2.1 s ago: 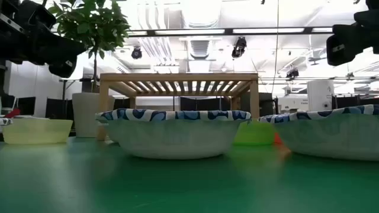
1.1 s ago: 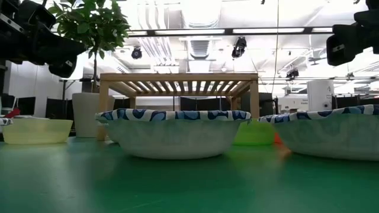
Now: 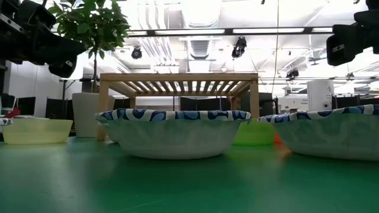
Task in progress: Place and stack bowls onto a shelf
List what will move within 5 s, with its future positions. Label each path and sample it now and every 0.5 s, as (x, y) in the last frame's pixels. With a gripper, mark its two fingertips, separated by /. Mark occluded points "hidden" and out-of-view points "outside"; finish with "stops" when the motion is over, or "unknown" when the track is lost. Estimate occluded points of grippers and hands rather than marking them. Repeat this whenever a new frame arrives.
robot's left gripper: (84, 49)/(84, 49) (85, 36)/(85, 36) outside (84, 3)/(84, 3) (90, 13)/(90, 13) (100, 16)/(100, 16) (101, 9)/(101, 9) (99, 5)/(99, 5) (99, 4)/(99, 4) (100, 7)/(100, 7) (102, 15)/(102, 15)
robot's right gripper: (352, 30)/(334, 38) outside/(327, 6) outside outside outside outside (256, 23)/(257, 31) (244, 74)/(245, 75) (245, 103)/(245, 102) (232, 94)/(232, 95) (232, 92)/(231, 94)

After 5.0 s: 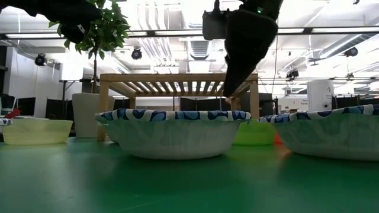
green plastic bowl: (248, 132) (248, 132) (240, 123) (219, 86) (204, 29) (216, 55) (214, 71) (212, 73) stops
robot's left gripper: (102, 15)/(102, 15) (102, 16)/(102, 16) (102, 16)/(102, 16) (103, 15)/(103, 15) (112, 15)/(112, 15) (114, 17)/(114, 17) (114, 17)/(114, 17) (114, 17)/(114, 17) (109, 12)/(109, 12) outside (102, 16)/(102, 16)
robot's right gripper: (232, 92)/(231, 94) (233, 115)/(234, 112) (237, 128)/(237, 128) (214, 50)/(214, 50) outside (215, 56)/(215, 56) (213, 67)/(213, 67) (219, 55)/(220, 55) (216, 12)/(216, 16) (241, 22)/(239, 25) (250, 11)/(247, 14)

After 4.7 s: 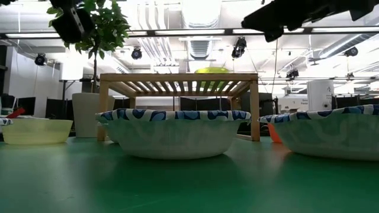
blue-patterned paper bowl: (141, 131) (141, 131) (141, 131) (141, 131) (140, 131) (137, 122) (141, 57) (148, 42) (150, 63) (154, 69) (155, 73)
robot's left gripper: outside (93, 55)/(93, 55) (95, 87)/(94, 87) (120, 106)/(111, 111) (122, 133)/(115, 139) (121, 131)/(121, 132) (120, 30)/(120, 30) (145, 35)/(145, 35) (150, 63)/(150, 63) (156, 66)/(157, 67) (150, 57)/(151, 59)
robot's right gripper: (246, 20)/(244, 22) (250, 12)/(248, 14) stops

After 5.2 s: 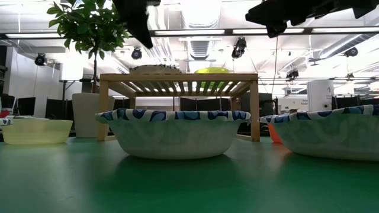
orange plastic bowl: (296, 131) (296, 131) (296, 131) (296, 131) (293, 127) (266, 93) (207, 17) (217, 51) (214, 68) (213, 72) (213, 72)
blue-patterned paper bowl: (174, 133) (174, 133) (174, 133) (174, 133) (174, 133) (174, 133) (174, 133) (174, 133) (174, 133) (174, 133) (166, 118)
robot's left gripper: (149, 47)/(151, 46) (139, 26)/(134, 15) (116, 26)/(104, 11) (116, 26)/(104, 12) (123, 28)/(113, 18) (123, 28)/(114, 18) (123, 28)/(114, 18) (124, 28)/(114, 18) (124, 28)/(114, 18) (126, 40)/(118, 30) (141, 115)/(139, 117)
robot's right gripper: (249, 13)/(247, 16) (253, 9)/(252, 15) (283, 78)/(285, 79) (275, 114)/(282, 112) (280, 121)/(281, 121) (262, 72)/(262, 72) outside (212, 43)/(212, 43) (208, 58)/(210, 59) (215, 36)/(218, 38) (234, 12)/(237, 15)

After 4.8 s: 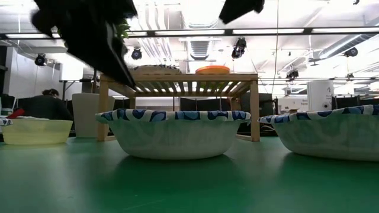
blue-patterned paper bowl: (174, 133) (155, 96) (154, 133) (152, 131) (143, 37) (149, 27) (153, 48) (153, 56) (151, 60) stops
robot's left gripper: (134, 87)/(129, 85) (143, 136)/(143, 138) (149, 128)/(150, 127) (149, 128)/(149, 128) (148, 57)/(148, 57) (135, 22)/(135, 22) (134, 47)/(134, 47) (133, 51)/(135, 50) (130, 51)/(137, 48) (126, 48)/(137, 42) (129, 51)/(143, 44)
robot's right gripper: (223, 19)/(226, 22) (248, 9)/(251, 12) (257, 21)/(260, 24) (258, 36)/(261, 38) (260, 32)/(262, 34) (260, 17)/(263, 19) (260, 20)/(263, 22) stops

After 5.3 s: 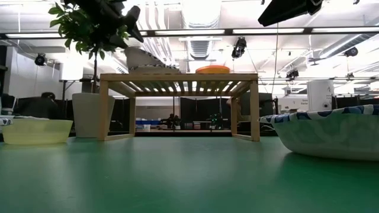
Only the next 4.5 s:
blue-patterned paper bowl: (155, 73) (155, 73) (156, 73) (158, 73) (160, 73) (163, 74) stops
blue-patterned paper bowl: (149, 62) (150, 62) (151, 62) (154, 63) (156, 64) (160, 65) stops
robot's left gripper: (129, 47)/(142, 41) (127, 39)/(135, 34) (127, 50)/(128, 49) (130, 45)/(130, 45) (135, 55)/(135, 55) (144, 62)/(144, 62) (136, 35)/(136, 35) (124, 22)/(124, 22) (113, 18)/(113, 18) (111, 17)/(111, 17)
robot's right gripper: (261, 23)/(263, 24) (261, 22)/(263, 24) (261, 22)/(263, 24) (262, 25)/(264, 27) (261, 25)/(264, 27) (261, 27)/(263, 28) (231, 24)/(234, 27) (179, 31)/(181, 33) (160, 51)/(164, 52) (157, 59)/(159, 59)

